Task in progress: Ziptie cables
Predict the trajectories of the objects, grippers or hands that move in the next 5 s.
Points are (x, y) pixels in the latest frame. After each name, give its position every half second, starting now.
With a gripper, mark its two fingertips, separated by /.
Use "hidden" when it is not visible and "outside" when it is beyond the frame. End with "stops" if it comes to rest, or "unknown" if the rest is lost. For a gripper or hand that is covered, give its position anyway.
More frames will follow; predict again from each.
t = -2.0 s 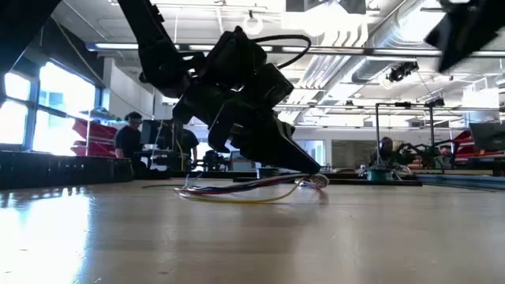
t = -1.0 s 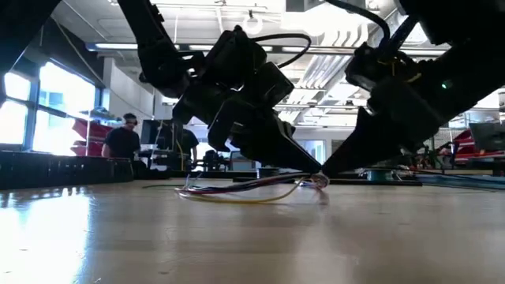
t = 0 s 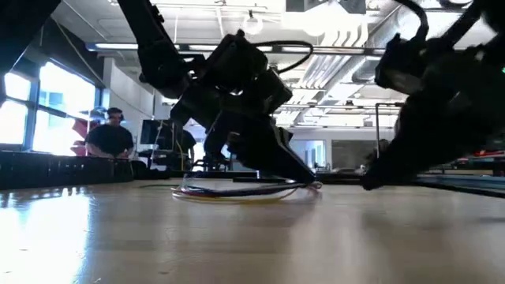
multicolored wire bundle: (248, 191) (255, 192) (261, 194) stops
black zip tie: (406, 185) (390, 185) (374, 185) (371, 185) (371, 185) (371, 185) (371, 185) (396, 186) (410, 185) stops
black zip tie: (442, 185) (442, 185) (442, 185) (442, 185) (427, 184) (402, 181) (377, 178) (378, 180) (380, 177) (380, 173) (375, 177)
left gripper: (311, 183)/(315, 177) (309, 169)/(313, 164) (307, 154)/(311, 150) (319, 141)/(323, 134) (323, 156)/(327, 151) (330, 170)/(334, 165) (338, 184)/(341, 179) (341, 186)/(344, 181) (343, 188)/(347, 182) (343, 188)/(347, 182) (341, 185)/(345, 179)
right gripper: (366, 189)/(361, 182) outside outside (403, 124)/(399, 118) (382, 169)/(377, 165) (366, 176)/(361, 172) (350, 182)/(346, 178) (358, 188)/(354, 183) (373, 184)/(368, 179) (374, 175)/(368, 170) (361, 179)/(356, 173)

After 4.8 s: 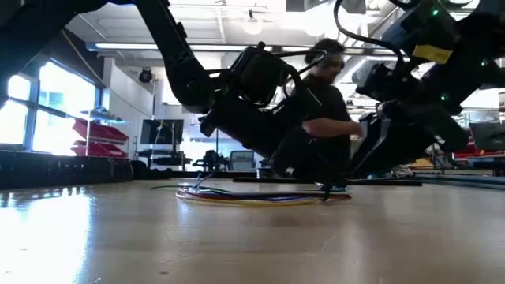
multicolored wire bundle: (263, 194) (259, 195) (255, 195) (252, 196) (252, 196) (252, 196) (252, 196) (252, 196) (252, 196) (255, 198) (261, 204)
black zip tie: (410, 184) (409, 186) (407, 188) (406, 190) (406, 190) (406, 190) (406, 190) (406, 190) (406, 190) (406, 185) (405, 172)
black zip tie: (375, 177) (375, 179) (375, 181) (375, 182) (375, 182) (375, 182) (375, 182) (375, 182) (375, 182) (387, 180) (419, 173)
black slotted cable duct: (59, 170) (59, 170) (59, 170) (59, 170) (59, 170) (59, 170) (63, 170) (95, 167) (159, 163) (207, 169) (230, 172)
left gripper: (343, 188)/(347, 182) (336, 180)/(341, 175) (330, 173)/(334, 168) (305, 156)/(311, 152) (150, 128)/(155, 125) (54, 120)/(61, 119) (43, 151)/(56, 150) (88, 163)/(97, 161) (176, 165)/(181, 162) (218, 162)/(221, 158) (231, 135)/(234, 131)
right gripper: (353, 178)/(347, 173) (374, 179)/(369, 174) (396, 180)/(391, 174) (409, 177)/(404, 170) (381, 133)/(377, 128) (369, 113)/(376, 91) (366, 112)/(371, 90) (365, 111)/(368, 90) (365, 112)/(368, 90) (376, 114)/(371, 95) (403, 120)/(379, 110)

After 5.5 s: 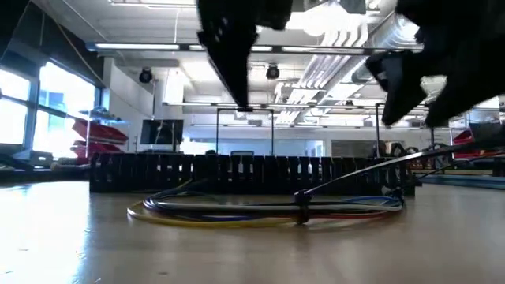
multicolored wire bundle: (266, 209) (268, 187) (271, 157) (274, 126) (308, 150) (317, 192) (316, 204) (320, 203) (316, 172) (303, 117) (287, 71)
black zip tie: (404, 160) (404, 144) (403, 122) (403, 100) (397, 130) (429, 178) (442, 191) (440, 193) (427, 156) (416, 94) (420, 54)
black zip tie: (448, 166) hidden hidden hidden (383, 16) (452, 132) (477, 174) (474, 165) (439, 92) (399, 11) (402, 10)
left gripper: (243, 110)/(247, 106) (235, 88)/(236, 89) (247, 72)/(242, 78) (260, 56)/(248, 67) (307, 101)/(281, 113) (339, 119)/(312, 138) (335, 122)/(311, 145) (329, 125)/(307, 148) (332, 134)/(310, 152) (321, 128)/(300, 137) (276, 78)/(263, 86)
right gripper: (428, 125)/(386, 125) outside outside outside outside outside (481, 196)/(439, 186) (482, 198)/(456, 192) (477, 135)/(465, 133) (470, 54)/(458, 54) outside

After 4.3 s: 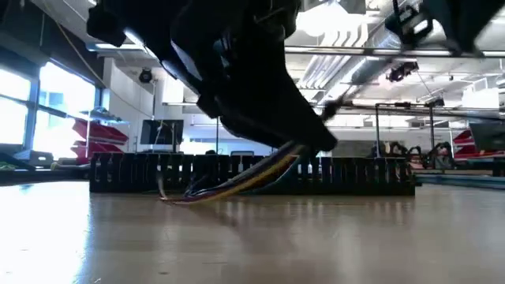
multicolored wire bundle: (308, 133) (292, 86) (272, 55) (231, 85) (199, 106) (204, 93) (224, 71) (239, 64) (229, 115) (230, 140) (231, 161)
black zip tie: (414, 108) (419, 67) (391, 43) (233, 84) (104, 105) (98, 58) (138, 68) (182, 95) (245, 189) (232, 196) (230, 185)
black zip tie: (398, 12) (401, 11) (397, 24) (360, 99) (333, 159) (341, 158) (379, 123) (402, 100) (359, 129) (364, 170) (372, 204)
left gripper: (336, 144)/(312, 155) (291, 94)/(276, 103) (243, 55)/(234, 61) (180, 57)/(170, 61) (128, 53)/(118, 55) (122, 30)/(114, 32) (139, 21)/(132, 24) (150, 31)/(143, 34) (135, 116)/(129, 118) (117, 143)/(112, 142) (96, 163)/(92, 160)
right gripper: (470, 54)/(458, 54) outside outside outside (376, 146)/(367, 137) (342, 201)/(315, 185) (367, 158)/(350, 148) (380, 125)/(373, 120) (350, 136)/(344, 131) (360, 150)/(355, 145) (371, 160)/(365, 156)

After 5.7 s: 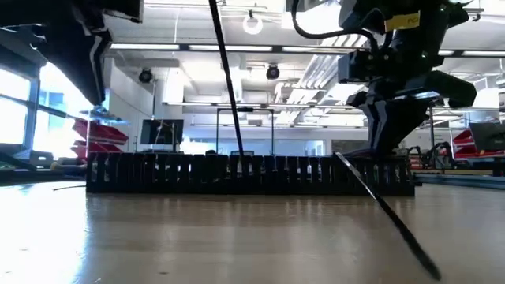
black zip tie: (226, 75) (264, 75) stops
black zip tie: (380, 201) (349, 83) (362, 85) (358, 83) stops
long black duct cover: (327, 181) hidden hidden hidden hidden hidden (335, 184) (335, 184) (335, 184) (333, 168) (327, 131)
left gripper: (96, 104)/(103, 100) (99, 104)/(107, 99) (103, 106)/(111, 101) (142, 115)/(147, 111) (156, 116)/(161, 112) (163, 116)/(168, 112) (165, 116)/(170, 111) (166, 115)/(172, 111) (168, 113)/(174, 109) (173, 90)/(175, 90) (179, 37)/(172, 49)
right gripper: (379, 162)/(373, 159) (378, 138)/(361, 137) (410, 78)/(387, 88) (366, 126)/(358, 124) (342, 152)/(338, 148) (343, 176)/(337, 173) (342, 181)/(336, 178) (342, 178)/(337, 175) (345, 183)/(340, 180) (341, 169)/(337, 165) (334, 134)/(329, 128)

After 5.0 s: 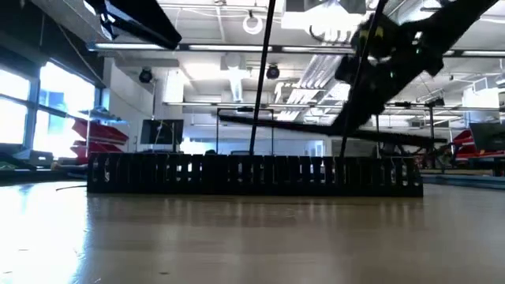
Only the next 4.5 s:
multicolored wire bundle: (241, 178) (241, 178) (241, 178) (246, 178) (248, 178) (248, 178) (248, 178) (251, 178) stops
black zip tie: (357, 83) (357, 83) (357, 83) (352, 83) (351, 83) (351, 83) (352, 83) (346, 83) (349, 83) (352, 83)
black slotted cable duct: (255, 175) (255, 175) (255, 175) (260, 175) (261, 175) (261, 175) (261, 175) (265, 175) stops
long black duct cover: (330, 131) (292, 128) (263, 135) (262, 142) (261, 140) (261, 140) (261, 140) (263, 152) (265, 153) (267, 153)
left gripper: (181, 39)/(174, 50) (166, 24)/(158, 37) (143, 37)/(135, 49) (129, 76)/(119, 87) (131, 84)/(120, 94) (132, 94)/(122, 104) (133, 101)/(122, 111) (128, 131)/(116, 140) (130, 143)/(121, 150) (132, 150)/(125, 155)
right gripper: (337, 134)/(331, 129) (308, 131)/(303, 126) (281, 137)/(277, 132) (276, 144)/(271, 138) (273, 142)/(269, 136) (273, 142)/(268, 136) (274, 141)/(270, 136) (277, 153)/(271, 148) stops

